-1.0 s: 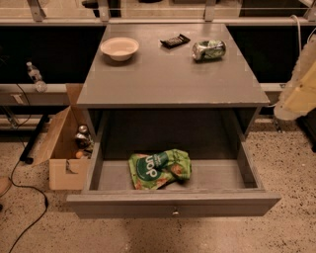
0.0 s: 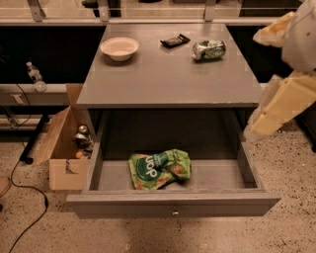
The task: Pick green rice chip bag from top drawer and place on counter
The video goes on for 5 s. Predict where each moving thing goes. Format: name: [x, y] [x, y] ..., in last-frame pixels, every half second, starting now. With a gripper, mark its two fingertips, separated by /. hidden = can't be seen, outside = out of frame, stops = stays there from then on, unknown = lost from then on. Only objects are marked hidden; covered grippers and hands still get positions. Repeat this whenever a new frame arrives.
robot gripper with yellow fingers: [249, 137]/[254, 38] [233, 150]/[238, 65] [221, 159]/[224, 79] [204, 171]/[206, 101] [190, 181]/[194, 122] [180, 186]/[184, 135] [175, 179]/[179, 130] [171, 172]/[174, 125] [170, 169]/[171, 124] [169, 171]/[170, 132] [164, 168]/[164, 147]

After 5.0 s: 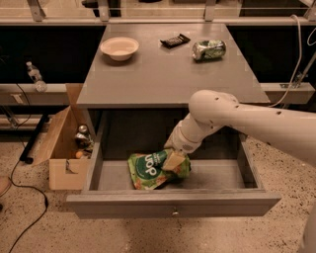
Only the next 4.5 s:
green rice chip bag: [159, 169] [161, 166] [175, 156] [189, 141] [202, 126] [205, 107] [188, 77] [181, 63] [170, 56] [168, 62]
robot gripper with yellow fingers: [164, 168]/[164, 147] [167, 164]/[167, 149] [180, 155]/[182, 141] [194, 141]/[197, 126] [209, 127]/[213, 111] [213, 107]/[218, 91] [196, 76]/[200, 60] [187, 63]/[193, 49] [176, 57]/[182, 45] [169, 63]/[177, 48]

